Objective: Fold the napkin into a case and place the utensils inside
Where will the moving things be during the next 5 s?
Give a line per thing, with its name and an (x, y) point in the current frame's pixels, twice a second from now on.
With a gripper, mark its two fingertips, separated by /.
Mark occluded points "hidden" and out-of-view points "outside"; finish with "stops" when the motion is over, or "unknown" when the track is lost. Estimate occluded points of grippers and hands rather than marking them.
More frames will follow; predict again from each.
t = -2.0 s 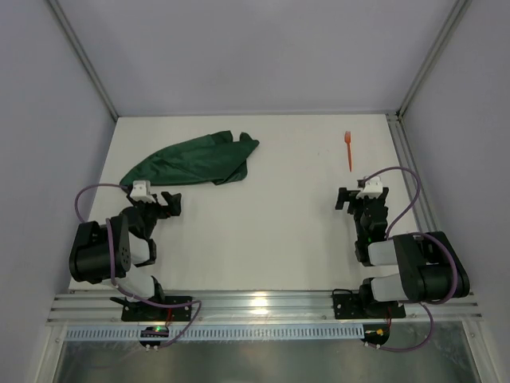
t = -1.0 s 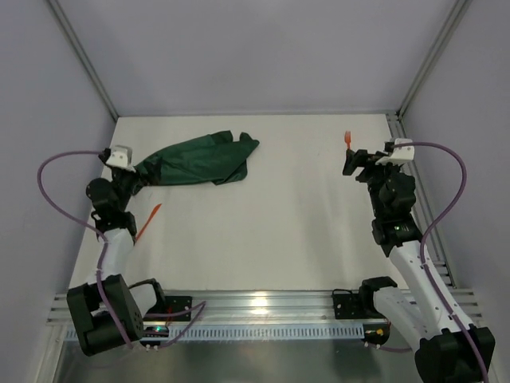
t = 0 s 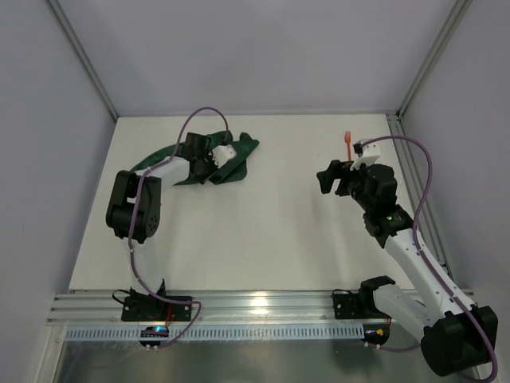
dark green cloth napkin: (197, 161) (218, 174) (235, 199) (243, 206) (242, 203) (242, 204) (237, 188) (237, 190) (240, 188) (230, 123) (241, 121)
robot's left gripper: (207, 174)/(210, 178) (214, 166)/(214, 166) (224, 149)/(224, 149) (222, 169)/(232, 176) (204, 184)/(217, 198) (206, 232)/(213, 250) (201, 207)/(201, 207) (154, 177)/(154, 177) (159, 177)/(159, 177) (152, 93)/(152, 93) (165, 122)/(165, 122)
robot's right gripper: (318, 174)/(341, 172) (308, 176)/(328, 172) (314, 167)/(336, 160) (303, 195)/(319, 192) (295, 211)/(310, 207) (293, 207)/(300, 204) (294, 185)/(294, 185) (314, 179)/(314, 179) (311, 184)/(311, 184) (307, 68)/(307, 68) (327, 106)/(327, 106)

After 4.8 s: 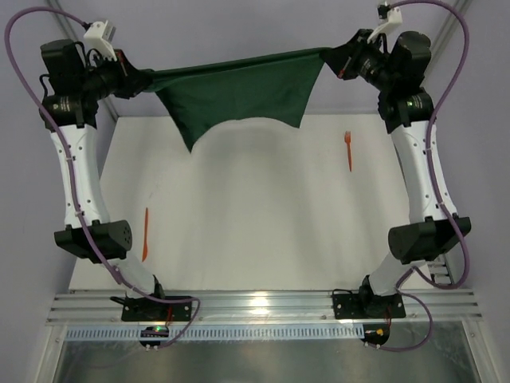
dark green cloth napkin: (237, 91) (245, 152) (250, 191) (251, 197) (252, 202) (252, 204) (252, 205) (253, 206) (253, 206) (253, 208) (251, 204)
robot's left gripper: (151, 78)/(151, 78) (181, 183)/(181, 183) (172, 225)/(184, 229) (188, 244)/(193, 262) (184, 257)/(185, 269) (184, 253)/(184, 253) (179, 242)/(179, 242) (179, 248)/(179, 248) (179, 248)/(179, 248) (179, 249)/(179, 249) (174, 237)/(174, 237)
robot's right gripper: (322, 54)/(322, 54) (320, 184)/(320, 184) (320, 231)/(320, 231) (319, 231)/(319, 231) (318, 232)/(318, 232) (317, 224)/(332, 228) (310, 207)/(325, 195) (324, 272)/(322, 259) (324, 273)/(322, 260) (326, 267)/(326, 267) (318, 244)/(318, 244)

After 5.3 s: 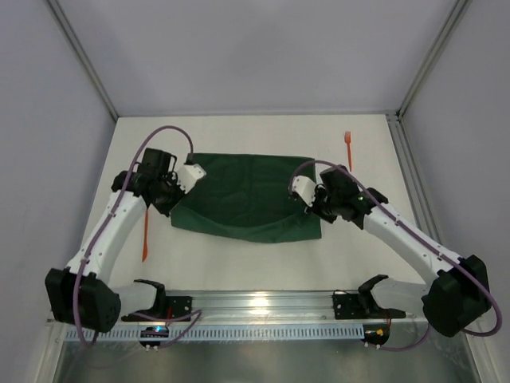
dark green cloth napkin: (248, 198) (247, 187) (247, 184) (247, 184) (247, 184) (248, 184) (248, 184) (248, 184) (249, 188) (248, 210) (247, 215)
robot's left gripper: (174, 208)/(174, 208) (181, 164)/(181, 164) (183, 167)/(183, 167) (185, 165)/(185, 165) (186, 163)/(186, 163) (177, 156)/(193, 166) (171, 200)/(185, 206) (177, 204)/(185, 206) (183, 211)/(183, 211) (171, 240)/(178, 244) (173, 193)/(178, 195)
robot's right gripper: (317, 212)/(317, 212) (313, 171)/(313, 171) (313, 170)/(313, 170) (313, 167)/(313, 167) (312, 163)/(312, 163) (310, 157)/(322, 151) (313, 205)/(326, 203) (312, 210)/(320, 211) (314, 214)/(314, 214) (317, 234)/(323, 235) (316, 192)/(318, 192)

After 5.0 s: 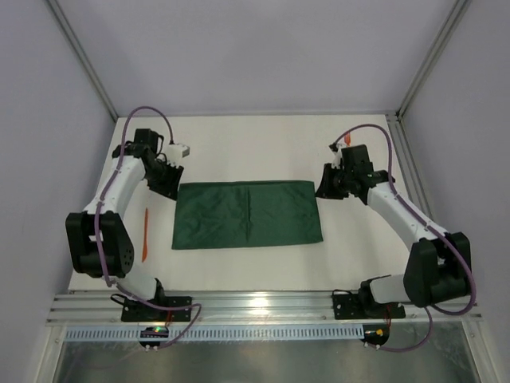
robot's left gripper: (172, 197)/(177, 199) (178, 190)/(183, 192) (181, 193)/(183, 193) (182, 193)/(183, 193) (182, 188)/(182, 188) (181, 184)/(181, 184) (181, 179)/(181, 179) (177, 177)/(177, 177) (173, 175)/(182, 177) (172, 199)/(176, 201) (173, 230)/(176, 231)
robot's right gripper: (317, 195)/(319, 195) (313, 186)/(315, 186) (312, 187)/(315, 187) (310, 184)/(312, 184) (311, 183)/(311, 183) (313, 178)/(313, 178) (314, 178)/(314, 178) (313, 178)/(313, 178) (310, 178)/(316, 178) (307, 199)/(308, 199) (307, 233)/(307, 233)

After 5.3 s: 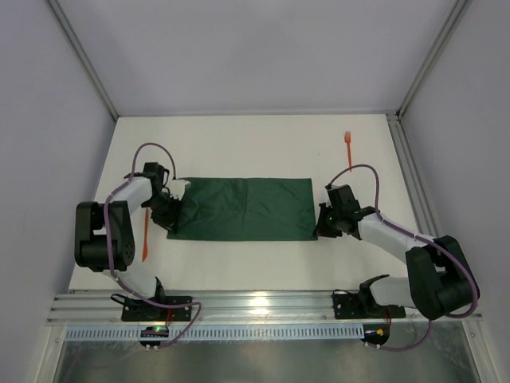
dark green cloth napkin: (244, 209) (244, 209) (244, 209) (244, 209) (244, 209) (244, 209) (245, 210) (248, 211) (244, 211) (231, 212) (220, 212)
robot's right gripper: (314, 233)/(314, 233) (303, 214)/(303, 214) (300, 236)/(300, 236) (313, 233)/(316, 234) (312, 237)/(320, 241) (312, 235)/(317, 238) (314, 237)/(316, 237) (319, 238)/(319, 238) (305, 223)/(305, 223) (244, 214)/(244, 214) (203, 219)/(203, 219)

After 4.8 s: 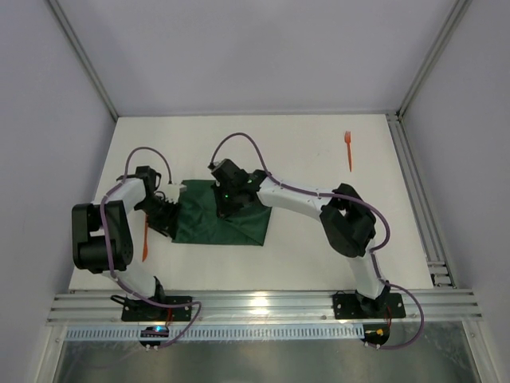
dark green cloth napkin: (223, 212) (217, 212) (212, 211) (211, 211) (211, 211) (211, 211) (212, 211) (211, 211) (208, 212) stops
robot's left gripper: (169, 235)/(175, 237) (171, 237)/(175, 237) (173, 237)/(175, 237) (169, 237)/(174, 238) (163, 223)/(172, 226) (174, 227)/(181, 231) (179, 231)/(184, 233) (179, 228)/(179, 228) (169, 234)/(169, 234) (171, 239)/(171, 239) (170, 240)/(170, 240)
robot's right gripper: (219, 216)/(219, 216) (193, 229)/(193, 229) (180, 228)/(180, 228) (176, 232)/(180, 231) (203, 200)/(211, 198) (245, 183)/(252, 184) (253, 182)/(260, 184) (253, 187)/(260, 188) (252, 187)/(259, 188) (247, 185)/(254, 186) (236, 183)/(242, 185)

